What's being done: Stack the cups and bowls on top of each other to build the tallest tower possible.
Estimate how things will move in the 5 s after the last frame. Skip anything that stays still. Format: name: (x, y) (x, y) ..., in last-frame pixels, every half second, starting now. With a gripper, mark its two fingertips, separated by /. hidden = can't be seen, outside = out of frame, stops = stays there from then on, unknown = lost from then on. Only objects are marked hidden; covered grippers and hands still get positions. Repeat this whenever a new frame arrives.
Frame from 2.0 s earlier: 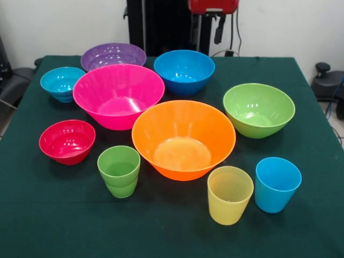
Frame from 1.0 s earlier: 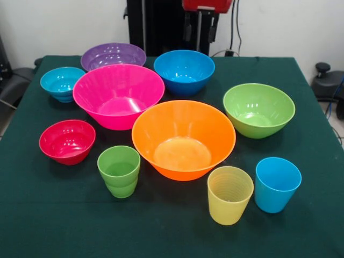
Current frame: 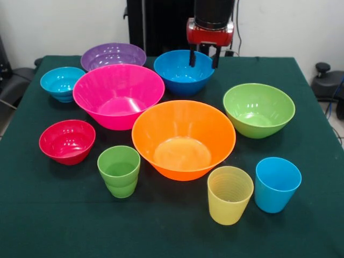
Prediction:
green bowl: (259, 111) (259, 111) (258, 109) (254, 106) (248, 103) (242, 101) stops
gripper: (212, 66)/(196, 64) (223, 83)/(206, 81) (238, 101)/(220, 99) (254, 118)/(235, 115) (264, 131)/(244, 127) (264, 139)/(244, 134) (263, 139)/(244, 134) (266, 136)/(247, 131) (270, 133)/(251, 127) (273, 137)/(254, 131) (276, 148)/(256, 140)

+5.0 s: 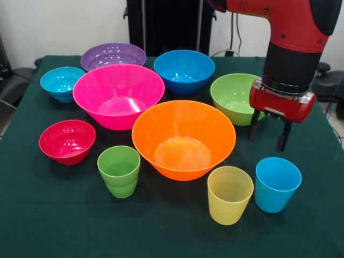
blue cup: (277, 185) (277, 185) (277, 184) (271, 176) (268, 173) (273, 175) (279, 176) (295, 161) (307, 126) (293, 88) (247, 59)
gripper: (276, 148)/(256, 140) (277, 157)/(256, 149) (270, 167)/(250, 158) (261, 173)/(243, 163) (260, 174)/(242, 164) (258, 172)/(258, 172) (261, 173)/(261, 173) (275, 166)/(275, 166) (287, 129)/(287, 129) (286, 78)/(286, 78) (232, 58)/(232, 58)

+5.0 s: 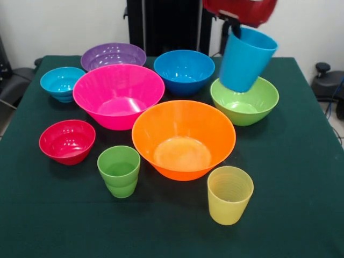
blue cup: (247, 59) (180, 61) (149, 67) (149, 73) (149, 84) (143, 96) (141, 110) (139, 123) (134, 132) (127, 133) (123, 136)
gripper: (214, 59)/(214, 59) (152, 60)/(152, 60) (132, 67)/(132, 67) (139, 74)/(139, 74) (133, 86)/(133, 86) (123, 100)/(123, 100) (124, 113)/(124, 113) (123, 128)/(123, 128) (120, 137)/(120, 137) (114, 138)/(114, 138) (111, 143)/(111, 143)

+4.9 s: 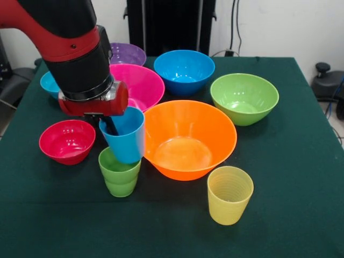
blue cup: (123, 134) (122, 144) (123, 148) (119, 149) (118, 150) (124, 153) (126, 155) (121, 158) (117, 160) (114, 163) (122, 164)
green cup: (120, 171) (121, 172) (123, 173) (121, 171) (122, 171) (126, 174) (127, 176) (124, 177) (121, 177) (120, 174) (125, 175)
gripper: (113, 140)/(113, 140) (110, 148)/(110, 148) (114, 156)/(114, 156) (108, 156)/(108, 156) (105, 157)/(105, 157) (113, 159)/(113, 159) (114, 164)/(114, 164) (107, 168)/(107, 168) (105, 170)/(105, 170) (109, 170)/(100, 170) (122, 172)/(101, 173)

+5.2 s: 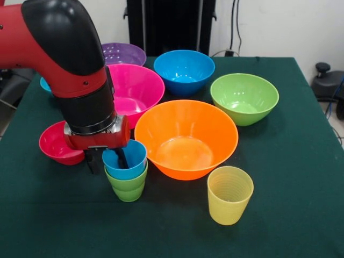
gripper: (124, 173)/(104, 174) (126, 173)/(105, 174) (123, 172)/(103, 173) (114, 162)/(92, 163) (117, 136)/(93, 138) (135, 107)/(111, 109) (173, 86)/(147, 89) (209, 96)/(184, 97) (231, 114)/(206, 112) (224, 128)/(200, 126) (223, 138)/(201, 135)

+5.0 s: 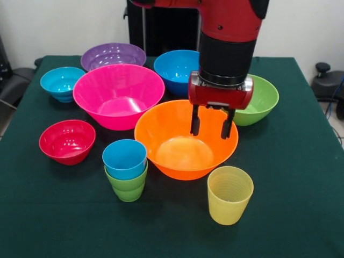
yellow cup: (230, 195) (233, 202) (243, 229) (243, 234) stops
gripper: (223, 138)/(201, 136) (256, 175)/(232, 173) (275, 204)/(249, 199) (269, 211)/(242, 206) (253, 209)/(227, 203) (257, 209)/(231, 202) (260, 207)/(233, 200) (246, 205)/(220, 198) (246, 215)/(220, 208) (237, 225)/(210, 218) (223, 219)/(198, 211)

